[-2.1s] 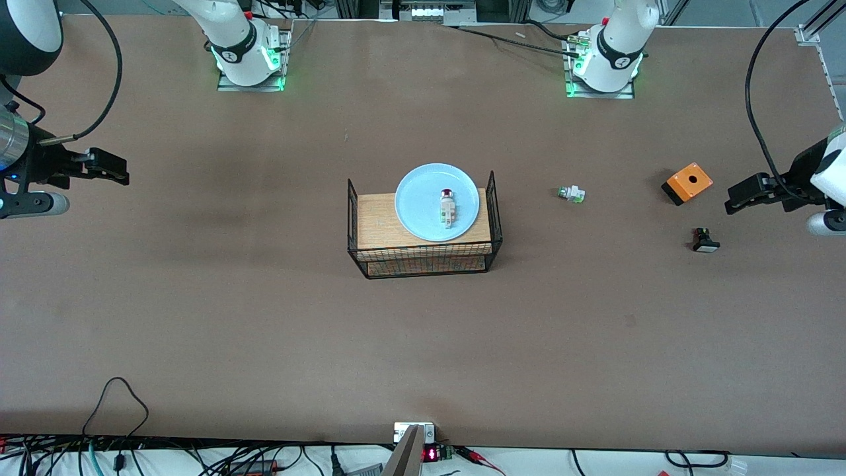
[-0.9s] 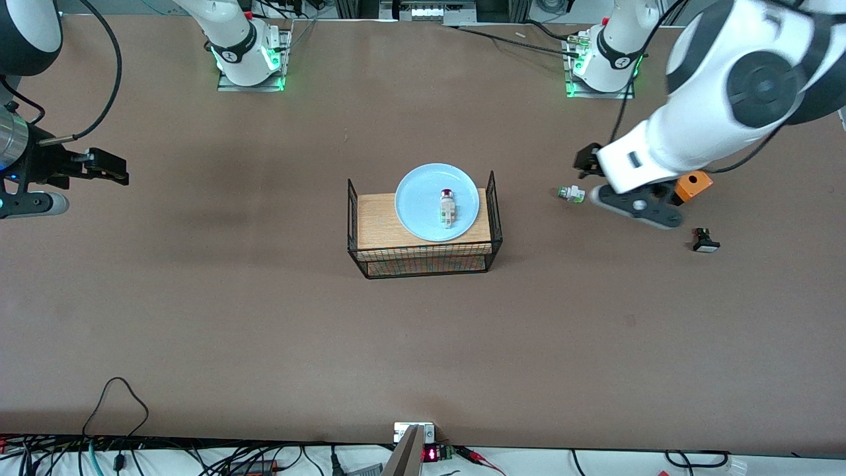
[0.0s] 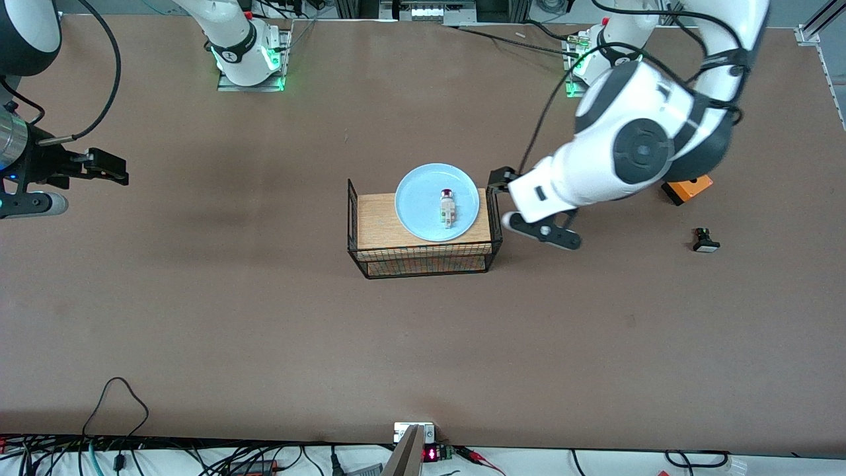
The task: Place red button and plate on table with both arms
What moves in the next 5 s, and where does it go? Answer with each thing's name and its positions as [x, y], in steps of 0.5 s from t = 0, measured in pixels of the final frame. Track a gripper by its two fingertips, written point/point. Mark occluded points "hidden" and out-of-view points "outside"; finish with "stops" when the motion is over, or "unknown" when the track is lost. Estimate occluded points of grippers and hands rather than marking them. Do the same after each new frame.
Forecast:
robot's left gripper: [498, 189]/[539, 204] [441, 180]/[483, 190] [433, 207]/[473, 214] [431, 217]/[470, 220] [431, 215]/[469, 215] [433, 215]/[472, 216] [426, 211]/[466, 213] [422, 207]/[461, 209] [423, 206]/[457, 209] [435, 210]/[448, 211] [435, 210]/[448, 211]
robot's right gripper: [69, 183]/[124, 180] [83, 184]/[135, 179] [87, 183]/[137, 180] [98, 180]/[146, 183] [138, 175]/[180, 189] [139, 174]/[181, 191] [138, 177]/[180, 193] [138, 178]/[179, 194] [143, 177]/[185, 193] [149, 177]/[191, 193] [178, 179]/[218, 198]

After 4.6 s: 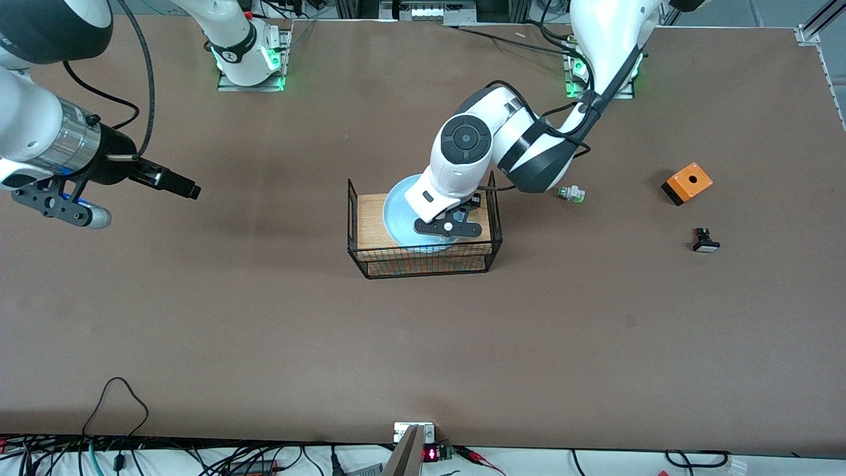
red button with white body: hidden hidden [455, 211] [506, 212] [590, 231] [660, 242] [692, 246] [683, 242] [674, 239] [652, 235] [639, 232]
robot's left gripper: [435, 210]/[448, 211] [435, 210]/[447, 211] [442, 193]/[456, 194] [489, 200]/[505, 199] [587, 216]/[602, 214] [675, 230]/[691, 229] [685, 234]/[700, 235] [679, 225]/[693, 225] [664, 228]/[677, 228] [643, 223]/[655, 224] [635, 223]/[646, 223]
robot's right gripper: [153, 177]/[195, 193] [184, 179]/[225, 198] [214, 176]/[250, 202] [241, 182]/[277, 207] [274, 191]/[307, 218] [307, 194]/[339, 221] [343, 214]/[376, 237] [345, 203]/[382, 224] [348, 183]/[387, 203] [353, 184]/[388, 207] [368, 196]/[401, 220]

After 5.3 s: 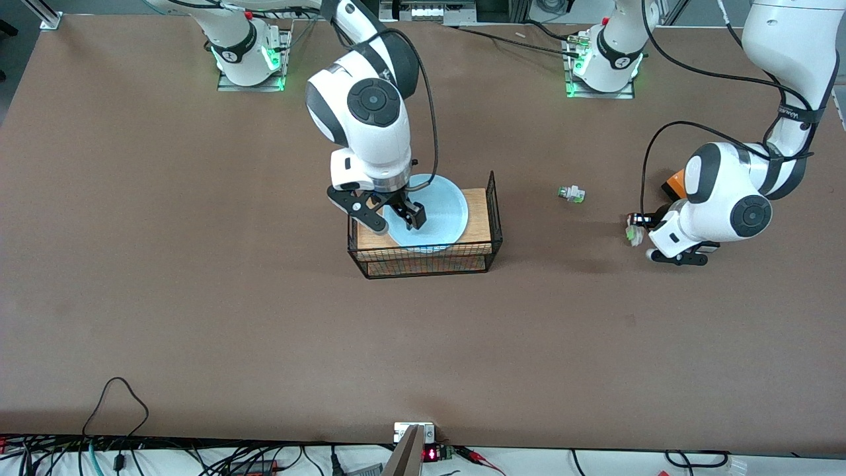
robot's left gripper: [634, 222]/[648, 223] [633, 226]/[668, 228] [684, 223]/[730, 226] [701, 211]/[749, 213] [707, 214]/[757, 216] [719, 217]/[771, 218] [723, 218]/[776, 219] [725, 218]/[779, 219] [725, 212]/[780, 215] stops
robot's right gripper: [377, 203]/[409, 226] [387, 204]/[419, 226] [387, 200]/[416, 220] [380, 194]/[408, 212] [381, 196]/[405, 211] [371, 195]/[404, 216] [361, 185]/[396, 205] [363, 183]/[395, 203] [365, 189]/[388, 203] [380, 189]/[388, 194] [386, 190]/[388, 192]

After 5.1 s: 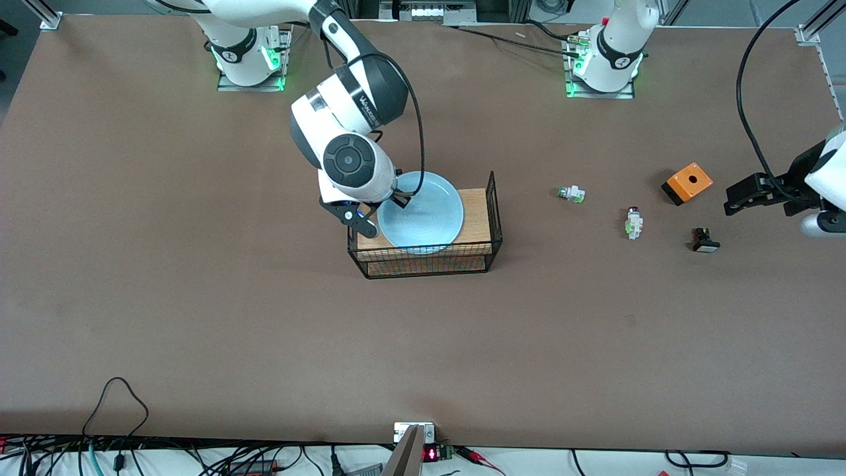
light blue plate: [420, 213] [417, 202] [412, 182] [384, 162] [337, 142] [290, 122] [251, 160] [214, 202] [204, 239] [223, 260] [238, 267]
robot's right gripper: [386, 189]/[388, 191] [383, 175]/[385, 176] [378, 156]/[379, 157] [367, 124]/[368, 124] [323, 69]/[324, 70] [245, 94]/[247, 95] [170, 125]/[171, 125] [139, 184]/[141, 184] [159, 240]/[160, 240] [185, 257]/[186, 257] [199, 263]/[200, 263]

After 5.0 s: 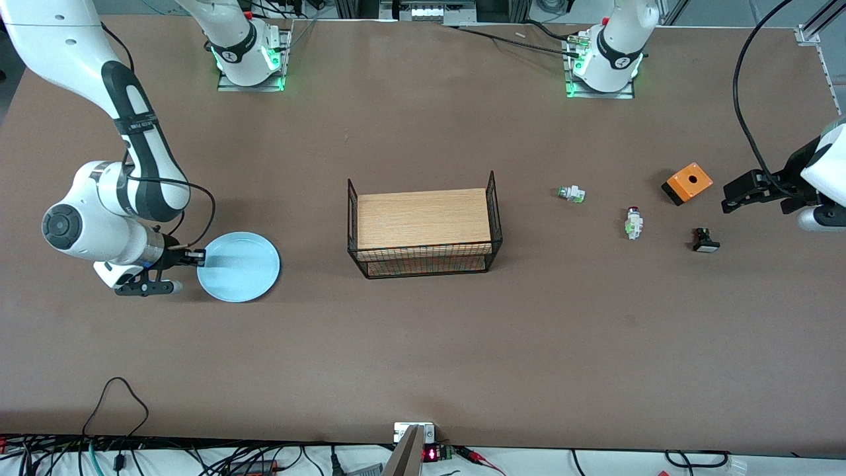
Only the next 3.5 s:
robot's right gripper: [198, 263]/[200, 262] [188, 268]/[206, 268] [174, 278]/[212, 273] [104, 249]/[150, 244] [61, 215]/[113, 211] [63, 189]/[117, 184] [59, 167]/[111, 163] [49, 159]/[103, 156]

